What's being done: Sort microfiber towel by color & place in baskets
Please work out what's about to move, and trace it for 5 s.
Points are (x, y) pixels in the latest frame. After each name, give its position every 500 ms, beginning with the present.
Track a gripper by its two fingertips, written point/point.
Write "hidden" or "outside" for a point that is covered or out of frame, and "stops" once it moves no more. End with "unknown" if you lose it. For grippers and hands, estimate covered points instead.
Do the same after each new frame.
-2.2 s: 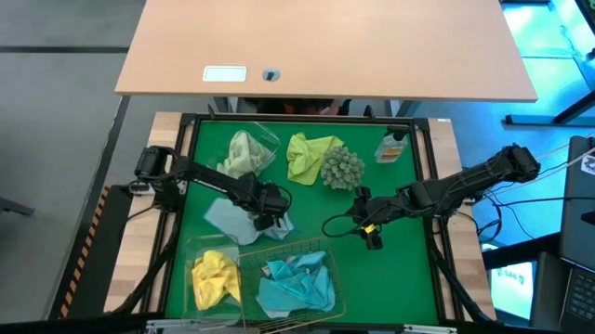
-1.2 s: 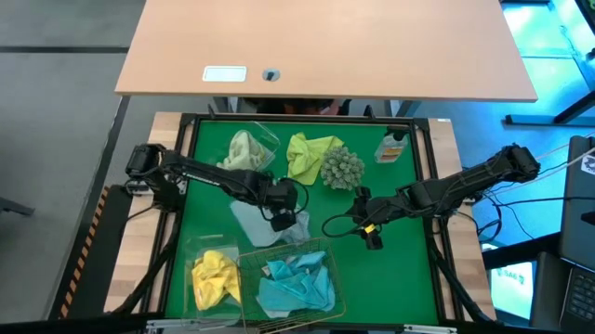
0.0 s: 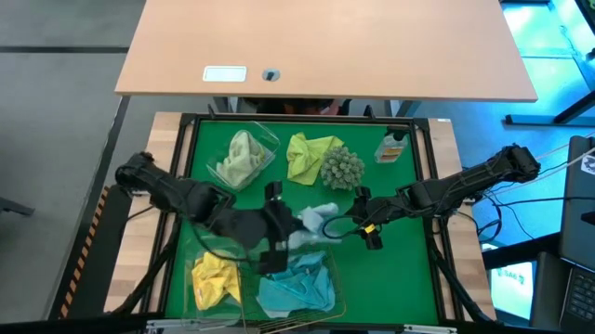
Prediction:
light blue towel: (310, 228) (294, 256) (280, 283) (276, 293) stops
robot's left gripper: (308, 225)/(308, 225) (288, 256)/(288, 256) (265, 281)/(265, 281) (269, 282)/(269, 282) (278, 282)/(278, 282) (279, 275)/(279, 275) (286, 272)/(287, 278) (288, 271)/(289, 278) (287, 256)/(287, 265) (291, 234)/(291, 243) (273, 183)/(274, 191)
robot's right gripper: (347, 232)/(344, 216) (347, 232)/(344, 216) (347, 232)/(344, 216) (346, 232)/(344, 216) (346, 232)/(344, 216) (346, 232)/(344, 216) (346, 232)/(344, 216) (347, 234)/(344, 217) (340, 233)/(336, 216) (324, 214)/(323, 197) (303, 185)/(305, 169)

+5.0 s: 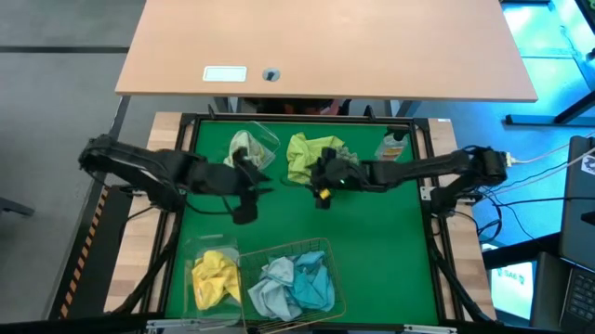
lime green towel: (310, 156) (310, 156) (310, 156) (310, 156) (310, 156) (310, 155) (301, 157) (285, 155) (266, 140) (251, 137) (248, 140)
robot's left gripper: (273, 183)/(274, 191) (263, 169)/(264, 177) (263, 171)/(264, 179) (263, 171)/(263, 179) (262, 172)/(262, 180) (253, 166)/(253, 175) (239, 166)/(239, 174) (234, 169)/(235, 176) (237, 174)/(238, 181) (240, 177)/(241, 183) (241, 178)/(242, 185)
robot's right gripper: (303, 185)/(305, 169) (297, 176)/(300, 161) (300, 181)/(299, 167) (298, 176)/(297, 163) (297, 168)/(297, 161) (296, 164)/(296, 163) (284, 152)/(284, 151) (271, 126)/(271, 126) (261, 105)/(261, 105) (247, 95)/(247, 95) (236, 108)/(236, 108)

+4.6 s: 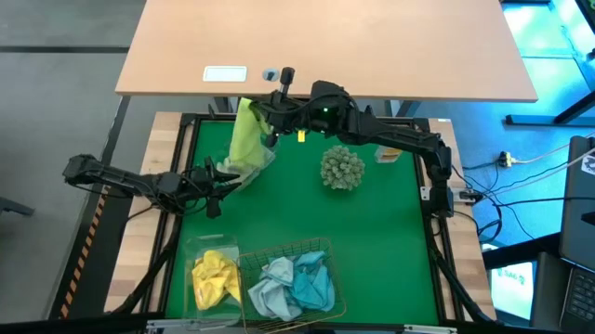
lime green towel: (248, 136) (249, 141) (249, 145) (249, 149) stops
robot's left gripper: (240, 177)/(241, 184) (241, 178)/(242, 185) (235, 171)/(236, 177) (242, 165)/(243, 170) (252, 155)/(254, 158) (237, 140)/(240, 142) (246, 148)/(249, 150) (254, 162)/(256, 164) (254, 156)/(255, 159) stops
robot's right gripper: (246, 95)/(246, 95) (235, 113)/(235, 113) (233, 117)/(233, 117) (232, 118)/(232, 118) (230, 125)/(230, 125) (229, 129)/(229, 129) (237, 139)/(237, 139) (249, 136)/(249, 136) (250, 144)/(250, 144) (251, 145)/(251, 144) (255, 143)/(256, 133)

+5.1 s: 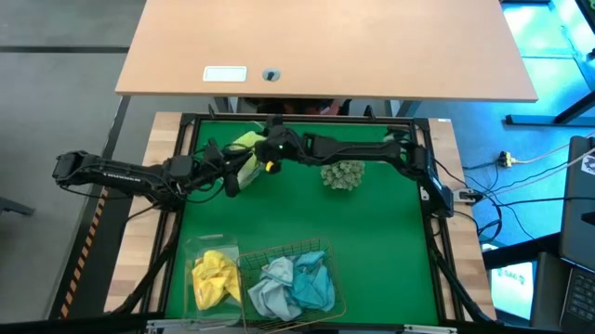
robot's left gripper: (251, 151)/(253, 154) (251, 151)/(252, 153) (258, 153)/(259, 156) (250, 147)/(252, 149) (241, 150)/(244, 152) (244, 143)/(246, 145) (234, 135)/(236, 137) (240, 161)/(240, 164) (243, 167)/(243, 170) stops
robot's right gripper: (256, 144)/(257, 133) (260, 142)/(260, 130) (262, 138)/(260, 128) (262, 138)/(260, 128) (264, 130)/(263, 118) (298, 102)/(301, 88) (359, 98)/(366, 83) (381, 121)/(387, 108) (359, 149)/(365, 140) (374, 158)/(379, 151) (379, 165)/(383, 157)

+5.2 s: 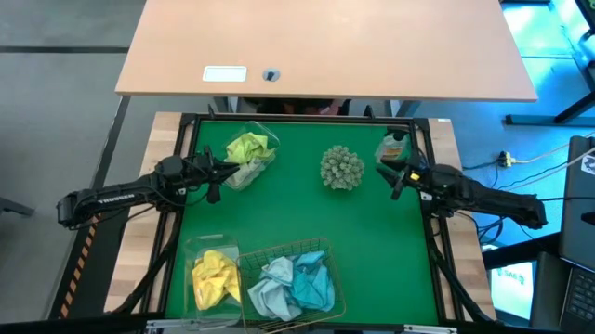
robot's left gripper: (239, 166)/(240, 169) (239, 166)/(240, 169) (237, 172)/(237, 176) (233, 182)/(233, 185) stops
robot's right gripper: (377, 167)/(381, 160) (375, 175)/(378, 168) stops

